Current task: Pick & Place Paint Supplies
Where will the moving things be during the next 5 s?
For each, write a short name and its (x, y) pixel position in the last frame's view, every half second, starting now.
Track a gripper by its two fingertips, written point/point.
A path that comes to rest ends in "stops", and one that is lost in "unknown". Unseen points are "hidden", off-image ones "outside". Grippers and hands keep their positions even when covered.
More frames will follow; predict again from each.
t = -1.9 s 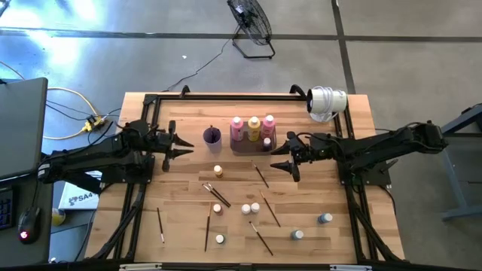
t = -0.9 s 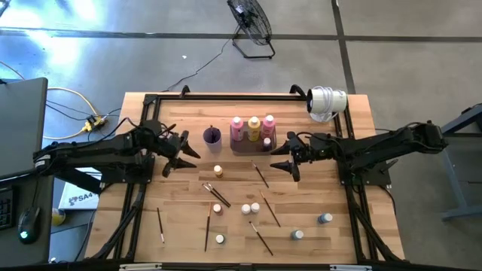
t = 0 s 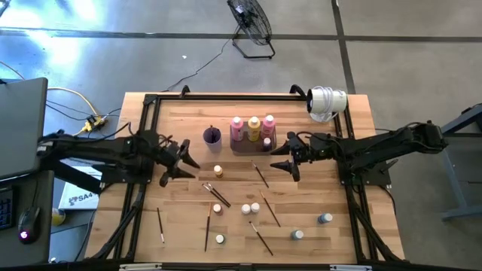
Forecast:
robot's left gripper: (200, 169)/(195, 178) (200, 171)/(198, 180) (201, 169)/(199, 178) (208, 170)/(208, 180) (207, 166)/(208, 175) (210, 167)/(212, 180) (210, 164)/(213, 176) (215, 162)/(218, 173) (218, 166)/(220, 177) stops

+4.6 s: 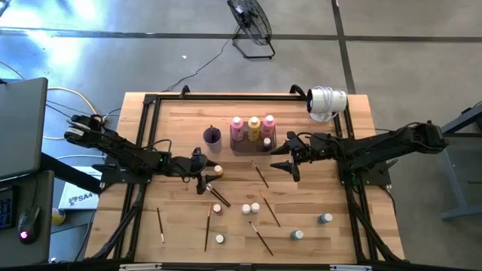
small yellow paint bottle: (218, 172) (219, 172) (219, 172) (221, 172) (223, 172) (225, 172) (234, 152) (243, 139) (251, 139) stops
robot's left gripper: (219, 166)/(221, 177) (219, 164)/(221, 176) (219, 166)/(221, 173) (219, 167)/(220, 173) (219, 167)/(221, 173) (225, 167)/(226, 173) (233, 145)/(235, 151) (241, 135)/(243, 140) (253, 132)/(255, 136) stops
robot's right gripper: (270, 164)/(269, 154) (270, 164)/(269, 154) (270, 164)/(269, 154) (270, 164)/(269, 154) (270, 164)/(269, 154) (270, 165)/(269, 154) (276, 160)/(277, 150) (277, 160)/(277, 149) (279, 160)/(280, 150) (280, 160)/(280, 153) (281, 159)/(281, 154)

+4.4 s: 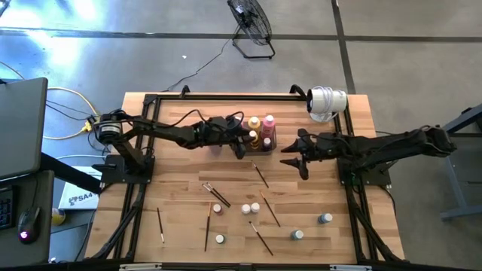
robot's left gripper: (253, 133)/(255, 138) (255, 132)/(257, 137) (254, 134)/(256, 139) (252, 133)/(255, 138) (258, 136)/(261, 140) (257, 137)/(260, 142) (258, 137)/(261, 142) (257, 137)/(261, 142) (258, 138)/(263, 146) stops

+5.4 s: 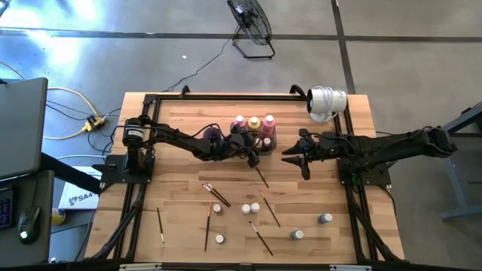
robot's left gripper: (258, 135)/(265, 147) (258, 137)/(264, 149) (253, 140)/(258, 153) (238, 143)/(244, 157) (229, 143)/(236, 157) (210, 143)/(215, 157) (212, 145)/(216, 159) (213, 149)/(217, 164) (214, 177)/(209, 193) stops

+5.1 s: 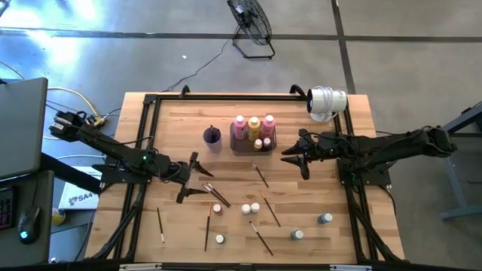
robot's left gripper: (214, 177)/(209, 193) (213, 179)/(208, 194) (208, 194)/(198, 208) (209, 193)/(199, 207) (214, 200)/(204, 213) (217, 201)/(207, 214) (218, 200)/(208, 213) (220, 201)/(211, 214) (221, 202)/(212, 215) (223, 208)/(213, 221) (223, 208)/(213, 221)

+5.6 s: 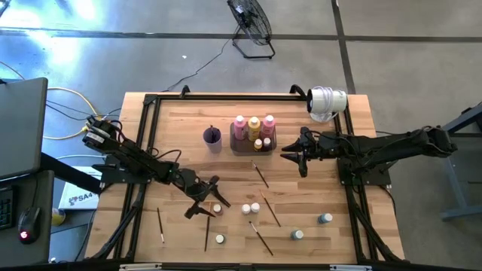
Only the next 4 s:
small red paint bottle: (218, 209) (218, 209) (218, 209) (218, 209) (219, 208) (225, 198) (230, 178) (238, 156) (245, 145)
robot's left gripper: (224, 205)/(215, 218) (223, 207)/(217, 215) (222, 208)/(218, 214) (222, 208)/(218, 214) (223, 208)/(219, 214) (227, 195)/(225, 202) (232, 173)/(233, 180) (240, 145)/(242, 151) (247, 137)/(251, 142)

